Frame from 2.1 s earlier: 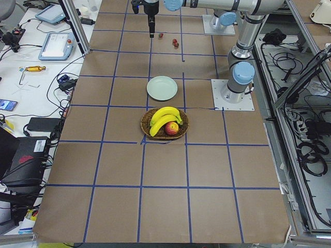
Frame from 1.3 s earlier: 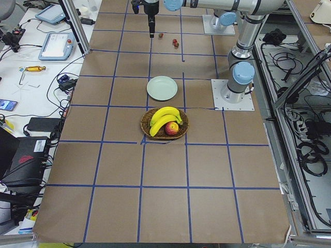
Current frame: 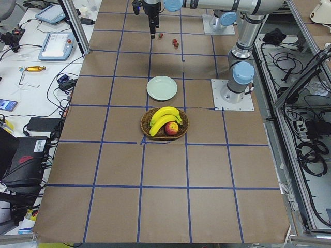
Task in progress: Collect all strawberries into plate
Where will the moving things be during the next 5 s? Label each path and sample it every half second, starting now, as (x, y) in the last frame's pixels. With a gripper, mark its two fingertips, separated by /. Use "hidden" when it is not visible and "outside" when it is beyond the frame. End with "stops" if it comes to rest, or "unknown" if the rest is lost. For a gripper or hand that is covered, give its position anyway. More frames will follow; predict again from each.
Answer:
red strawberry: (161, 35) (161, 35) (160, 37) (160, 40) (159, 42) (160, 47) (161, 52) (163, 57) stops
robot's right gripper: (158, 29)/(158, 22) (162, 38)/(162, 31) (161, 37)/(161, 33) (157, 35)/(156, 33) (157, 43)/(157, 40) (166, 56)/(165, 53) (166, 59)/(165, 55) (160, 48)/(160, 40) (166, 40)/(167, 32) (171, 42)/(172, 34) (174, 43)/(175, 36)

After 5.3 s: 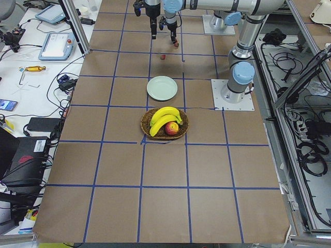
red strawberry: (175, 41) (172, 38) (169, 36) (167, 47) (166, 57) (165, 63) (165, 65) (165, 68) stops
robot's right gripper: (175, 44)/(176, 37) (175, 42)/(175, 40) (168, 38)/(168, 35) (166, 47)/(166, 45) (165, 62)/(165, 60) (165, 66)/(165, 64) (164, 63)/(165, 56) (165, 46)/(166, 38) (171, 45)/(171, 37) (174, 47)/(175, 40) (176, 48)/(177, 41)

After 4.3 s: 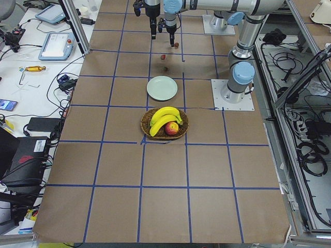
red strawberry: (176, 45) (176, 45) (176, 45) (173, 45) (171, 50) (170, 58) (169, 61) (168, 64) stops
robot's right gripper: (173, 47)/(173, 39) (176, 48)/(177, 41) (177, 48)/(177, 43) (173, 46)/(173, 44) (170, 55)/(171, 53) (170, 63)/(170, 60) (167, 61)/(168, 55) (160, 34)/(161, 28) (159, 6)/outside outside outside

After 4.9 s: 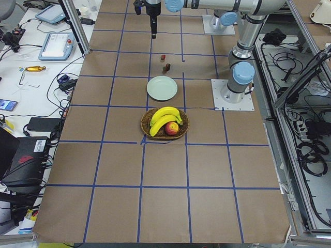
red strawberry: (165, 69) (165, 69) (165, 69) (165, 69) (165, 69) (165, 69) (165, 69) (165, 71) (164, 79) (163, 86) (165, 89)
robot's left gripper: (154, 39)/(153, 30) (154, 40)/(153, 30) (154, 43)/(154, 34) (156, 57)/(156, 48) (164, 68)/(162, 60) (165, 72)/(161, 65) (167, 73)/(164, 69) (164, 71)/(163, 68) (159, 78)/(158, 75) (164, 90)/(163, 87) (164, 92)/(162, 83)

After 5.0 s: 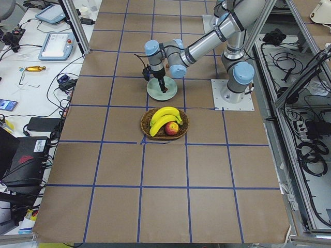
red strawberry: (168, 66) (168, 66) (168, 66) (168, 66) (167, 66) (165, 66) (164, 70) (163, 79) (163, 80) stops
robot's left gripper: (164, 91)/(162, 82) (161, 73)/(161, 65) (167, 68)/(167, 60) (167, 68)/(167, 62) (167, 68)/(167, 65) (165, 67)/(165, 64) (161, 74)/(161, 71) (163, 82)/(164, 79) (160, 80)/(161, 71) (160, 64)/(159, 55) (162, 61)/(160, 53)

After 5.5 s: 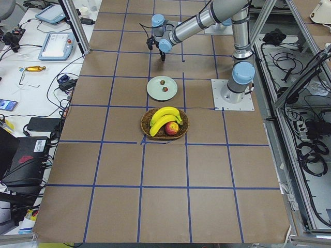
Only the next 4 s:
red strawberry: (163, 57) (162, 61) (161, 66) (161, 75) (162, 86) (162, 90) (162, 93) stops
robot's left gripper: (164, 61)/(162, 56) (162, 59)/(161, 56) (161, 66)/(161, 63) (164, 82)/(164, 79) (163, 89)/(164, 86) (162, 91)/(162, 83) (153, 79)/(154, 69) (148, 48)/(148, 37) (150, 35)/(150, 24)

